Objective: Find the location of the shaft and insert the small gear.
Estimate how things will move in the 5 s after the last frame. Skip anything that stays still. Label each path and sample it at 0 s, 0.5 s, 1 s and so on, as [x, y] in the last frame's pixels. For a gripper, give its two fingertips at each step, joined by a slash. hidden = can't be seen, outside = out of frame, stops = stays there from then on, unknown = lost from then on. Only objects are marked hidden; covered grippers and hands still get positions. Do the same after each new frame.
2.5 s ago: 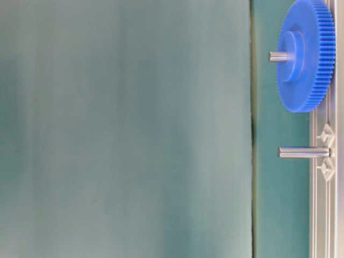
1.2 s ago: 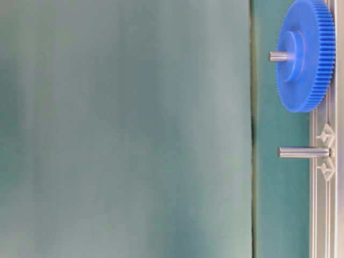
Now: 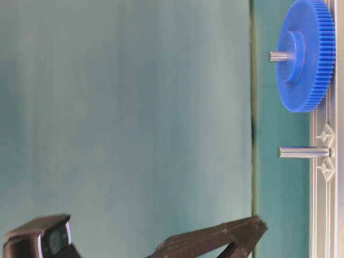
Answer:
robot's left gripper: [252, 225]/[253, 226] [276, 199]/[277, 200] [300, 186]/[301, 187] [336, 192]/[338, 193] outside outside [342, 181]/outside outside outside outside outside

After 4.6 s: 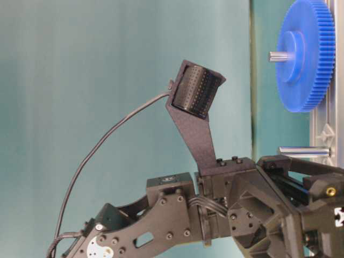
small blue gear: hidden hidden hidden hidden hidden [343, 182] [332, 178] [314, 173] [291, 168] [267, 162] [255, 159]
robot's left gripper: outside outside outside outside outside outside [310, 153]/outside [262, 150]/[288, 166] [242, 147]/[263, 162] [236, 147]/[255, 159] [228, 146]/[244, 155]

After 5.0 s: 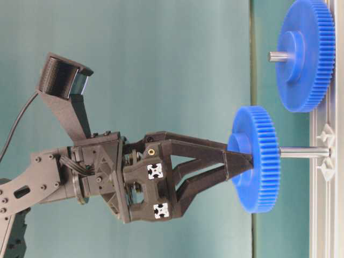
small blue gear: [255, 159] [252, 155] [265, 153] [276, 152] stops
robot's left gripper: [228, 146]/[244, 156] [226, 144]/[242, 152] [238, 141]/[255, 149] [251, 141]/[270, 149] [252, 143]/[272, 151] [252, 145]/[271, 153] [253, 144]/[272, 152] [251, 144]/[270, 152] [253, 143]/[272, 150] [248, 142]/[267, 149] [244, 145]/[267, 153]

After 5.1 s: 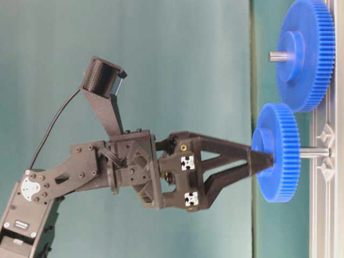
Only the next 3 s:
small blue gear: [277, 153] [316, 152] stops
robot's left gripper: [245, 148]/[269, 157] [229, 145]/[250, 153] [227, 143]/[247, 151] [224, 141]/[244, 148] [223, 140]/[242, 147] [219, 141]/[238, 149] [207, 140]/[224, 147]

